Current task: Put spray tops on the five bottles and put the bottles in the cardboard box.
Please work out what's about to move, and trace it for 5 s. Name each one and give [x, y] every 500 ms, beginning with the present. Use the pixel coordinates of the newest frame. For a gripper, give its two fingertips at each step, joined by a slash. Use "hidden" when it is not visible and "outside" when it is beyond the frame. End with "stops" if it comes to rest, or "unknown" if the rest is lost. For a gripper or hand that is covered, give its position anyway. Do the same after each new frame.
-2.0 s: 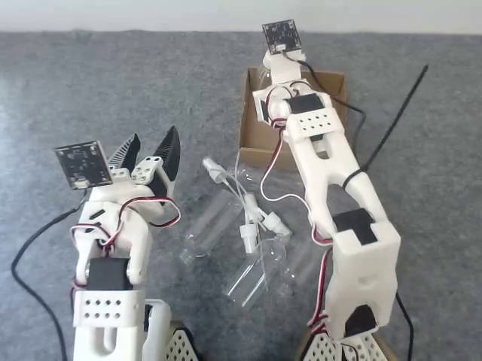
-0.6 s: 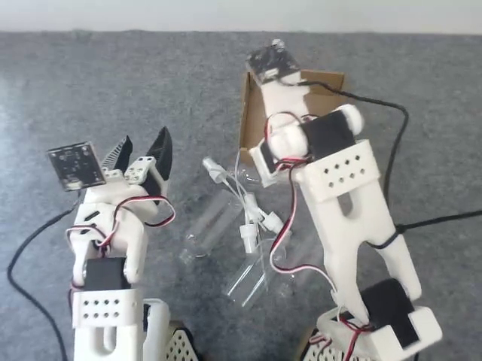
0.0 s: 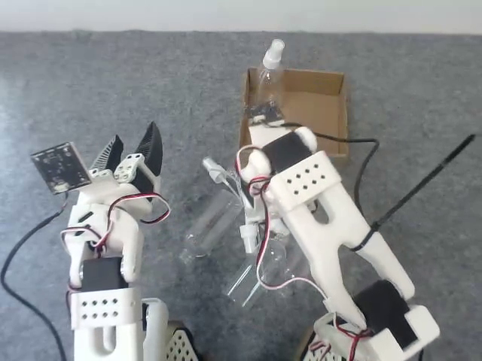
clear plastic bottle: [258, 272] [258, 272] [258, 272] [261, 278] [259, 285] [256, 281] [274, 267] hidden [369, 255] [365, 253] [361, 250]
right gripper: [257, 191]/[288, 183] [255, 227]/[288, 219] [247, 256]/[280, 253] [246, 265]/[278, 271] [246, 265]/[275, 267] [244, 259]/[274, 259] [272, 244]/[305, 238] [346, 232]/[380, 224] [349, 236]/[380, 229] [344, 236]/[375, 229] [339, 237]/[370, 229]

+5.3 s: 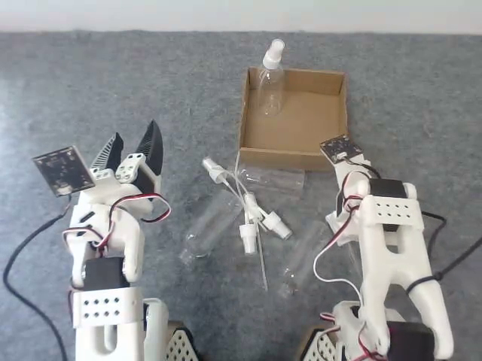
clear plastic bottle: [359, 249] [357, 247] [356, 245] [358, 245] [358, 245] hidden hidden [336, 197] [322, 178] [333, 176] [346, 178]
left gripper: [117, 132]/[154, 119] [117, 132]/[154, 119] [117, 132]/[154, 119] [117, 132]/[154, 119] [117, 132]/[154, 119] [117, 132]/[154, 119] [117, 132]/[154, 119] [117, 132]/[154, 119] [117, 132]/[154, 119] [126, 132]/[162, 120] [130, 132]/[168, 125]
right gripper: [337, 237]/[367, 229] [334, 237]/[366, 230] [331, 237]/[367, 230] [337, 243]/[371, 238] [340, 243]/[370, 238] [342, 233]/[376, 228] [335, 217]/[374, 211] [313, 193]/[357, 186] [300, 168]/[343, 162] [313, 162]/[352, 159] [328, 163]/[366, 165]

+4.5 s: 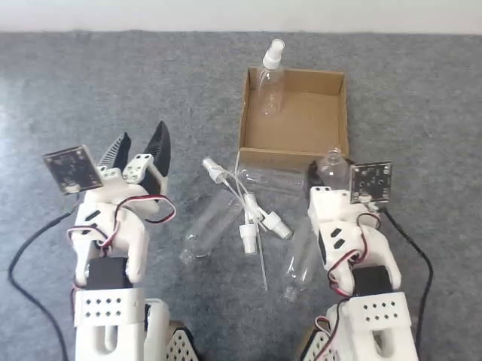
clear plastic bottle: [333, 176] [346, 178] [352, 178] stops
clear plastic bottle: [212, 225] [212, 225] [212, 225] [212, 225] [212, 225] [212, 225] [212, 225] [212, 225] [212, 225] [212, 225] [198, 238]
left gripper: [126, 132]/[162, 120] [130, 132]/[168, 125] [135, 127]/[176, 122] [140, 131]/[181, 125] [146, 142]/[184, 136] [156, 153]/[190, 145] [171, 161]/[203, 150] [186, 165]/[217, 151] [196, 178]/[224, 164] [199, 175]/[224, 159] [203, 172]/[215, 163]
right gripper: [313, 162]/[352, 159] [328, 163]/[366, 165] [334, 164]/[371, 167] stops

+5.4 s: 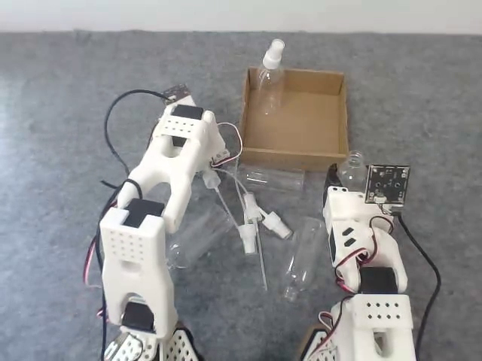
clear plastic bottle: [352, 178] [352, 178] [351, 181] [351, 182] [343, 182] [303, 184] [272, 190] [249, 204] [240, 217] [239, 220] [236, 225]
white spray top with tube: [215, 187] [200, 178] [190, 176] [184, 171] [176, 166] [157, 159] [148, 158] [143, 157] [137, 155] [130, 155] [148, 161]
left gripper: [201, 173]/[213, 164] [184, 160]/[197, 151] [171, 155]/[185, 146] [161, 149]/[177, 140] [150, 141]/[167, 133] [133, 134]/[149, 124] [123, 132]/[139, 122] [116, 131]/[131, 121] [106, 133]/[123, 121] [98, 138]/[118, 123] [116, 140]/[138, 128]
right gripper: [334, 164]/[371, 167] [334, 164]/[371, 167] [333, 167]/[370, 169] [333, 169]/[370, 171] [324, 172]/[361, 171] [279, 180]/[317, 169] [247, 190]/[279, 171] [224, 205]/[251, 180] [217, 219]/[241, 193] [215, 222]/[238, 196] [210, 227]/[233, 200]

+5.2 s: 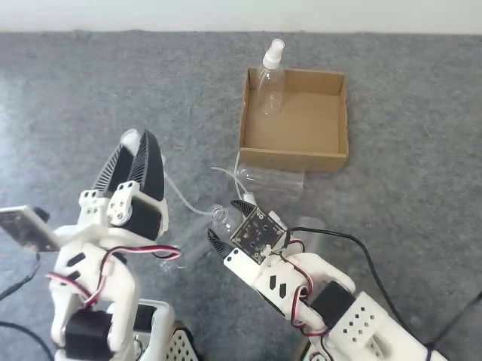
clear plastic bottle: [234, 227] [234, 228] [234, 228] [235, 229] [236, 229] [243, 223] [246, 221] [253, 213] [256, 210] stops
white spray top with tube: [155, 163] [172, 170] [190, 175] [198, 180] [207, 185] [218, 186] [225, 188] [230, 187] [232, 187] stops
left gripper: [123, 141]/[146, 129] [143, 145]/[166, 135] [166, 150]/[188, 140] [179, 152]/[201, 145] [192, 154]/[214, 151] [206, 160]/[228, 159] [214, 165]/[237, 167] [209, 170]/[242, 172] [206, 176]/[247, 181] [206, 179]/[252, 191] [211, 180]/[257, 196]
right gripper: [209, 229]/[230, 202] [209, 230]/[230, 201] [209, 230]/[229, 201] [209, 233]/[228, 201] [209, 236]/[227, 201] [217, 231]/[234, 196] [221, 228]/[238, 193] [227, 219]/[247, 187] [230, 214]/[252, 183] stops

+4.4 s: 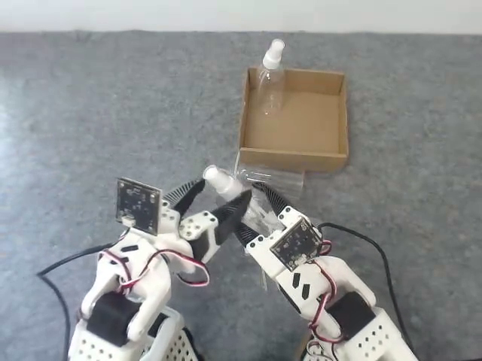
white spray top with tube: [231, 189] [233, 190] [235, 191] [238, 191] [241, 190] [242, 190] [242, 190] [237, 193] [237, 198] [240, 200] [243, 201]
left gripper: [205, 179]/[251, 190] [210, 180]/[256, 195] [215, 181]/[262, 201] [218, 184]/[265, 209] [219, 190]/[265, 219] [196, 185]/[244, 210] [137, 161]/[191, 163] [153, 152]/[203, 156] [170, 151]/[219, 161] [178, 156]/[228, 170] [179, 160]/[229, 175]
right gripper: [230, 214]/[252, 183] [230, 214]/[252, 183] [230, 213]/[252, 183] [230, 211]/[253, 183] [232, 206]/[256, 182] [233, 203]/[258, 181] [233, 202]/[258, 181] [228, 207]/[252, 185] stops

